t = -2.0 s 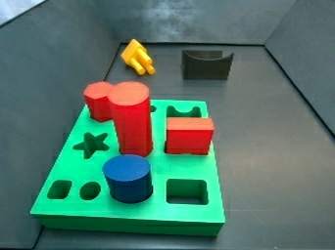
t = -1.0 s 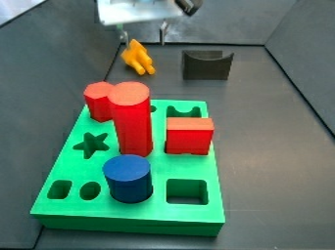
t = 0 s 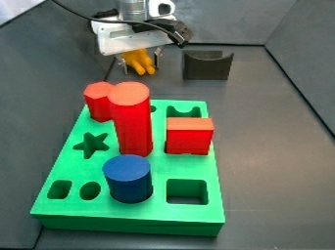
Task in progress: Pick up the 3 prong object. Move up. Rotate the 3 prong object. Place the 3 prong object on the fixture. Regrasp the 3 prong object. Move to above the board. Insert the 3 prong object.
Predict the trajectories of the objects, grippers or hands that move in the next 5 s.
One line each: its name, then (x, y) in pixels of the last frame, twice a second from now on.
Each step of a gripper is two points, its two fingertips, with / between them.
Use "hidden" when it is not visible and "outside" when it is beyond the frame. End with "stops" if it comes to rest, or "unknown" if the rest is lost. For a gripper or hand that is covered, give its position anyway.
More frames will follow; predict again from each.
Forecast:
yellow three-prong object: (138, 57) (140, 58) (139, 61) (140, 55) (142, 40) (146, 20) (148, 18) (152, 20) (153, 21) (155, 22) (156, 22)
gripper: (156, 67)/(129, 73) (148, 69)/(136, 72) (148, 71)/(136, 74) (149, 68)/(137, 71) (149, 53)/(136, 56) (156, 30)/(143, 32) (156, 31)/(143, 32) (156, 32)/(143, 31) (155, 33)/(144, 30) (153, 34)/(146, 29) (151, 34)/(148, 29)

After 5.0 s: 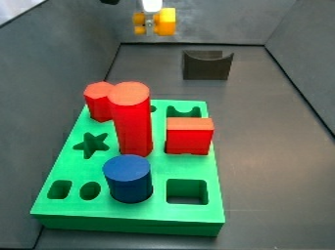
yellow three-prong object: (156, 22) (155, 24) (156, 25) (154, 26) (152, 28) (149, 30) (146, 32) (146, 49) (147, 59) stops
gripper: (151, 34)/(148, 29) (148, 34)/(151, 29) (146, 34)/(153, 29) (144, 34)/(155, 30) (143, 33)/(156, 30) (143, 32)/(156, 31) (142, 37)/(156, 36) (143, 52)/(156, 52) (144, 62)/(156, 62) (138, 63)/(162, 62) (136, 52)/(164, 51)

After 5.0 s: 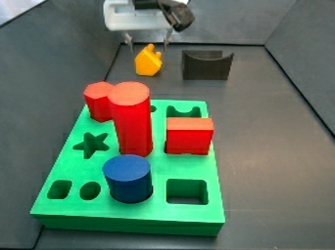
gripper: (136, 52)/(164, 51) (135, 35)/(165, 33) (134, 33)/(163, 29) (136, 36)/(160, 28) (139, 38)/(157, 27) (144, 39)/(152, 27) (150, 39)/(147, 27) (155, 38)/(142, 27) (159, 36)/(138, 29) (163, 34)/(135, 30) (164, 32)/(134, 32)

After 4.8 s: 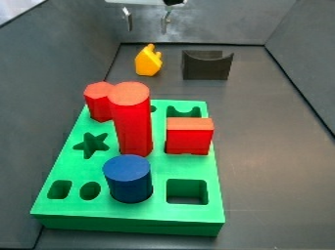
yellow three-prong object: (148, 61) (148, 61) (148, 61) (147, 61) (146, 58) (146, 45) (146, 28) (143, 8) (149, 5) (158, 5) (172, 6)
gripper: (163, 33)/(134, 32) (163, 34)/(133, 34) (163, 50)/(134, 49) (163, 62)/(135, 61) (156, 63)/(144, 63) (156, 50)/(143, 50) (156, 34)/(143, 34) (156, 14)/(141, 14) (158, 4)/(143, 4) (171, 7)/(156, 6) (183, 8)/(168, 8)

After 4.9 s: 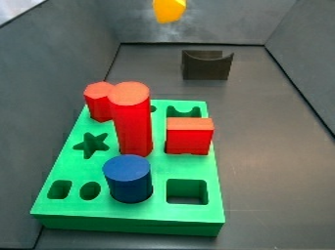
yellow three-prong object: (170, 6) (180, 4) (191, 2) (202, 0) (210, 3) (209, 20) (208, 43) (210, 47) stops
gripper: (181, 8)/(165, 8) (192, 7)/(177, 7) (201, 3)/(186, 3) (209, 3)/(194, 3) (216, 8)/(201, 8) (213, 37)/(199, 37) (212, 58)/(199, 58) (218, 63)/(194, 63) (225, 48)/(195, 48) (229, 25)/(197, 25) (238, 3)/(201, 0)

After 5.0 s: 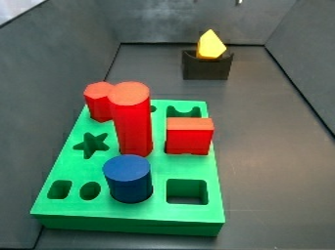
yellow three-prong object: (210, 46) (210, 46) (210, 46) (210, 46) (210, 46) (210, 46) (210, 46) (210, 46) (210, 46) (214, 37) (217, 29)
gripper: (238, 3)/(201, 0) (240, 3)/outside (238, 2)/outside outside outside outside (227, 14)/(192, 13) (223, 38)/(191, 39) (221, 55)/(191, 56) (221, 55)/(191, 56) (223, 38)/(209, 39)

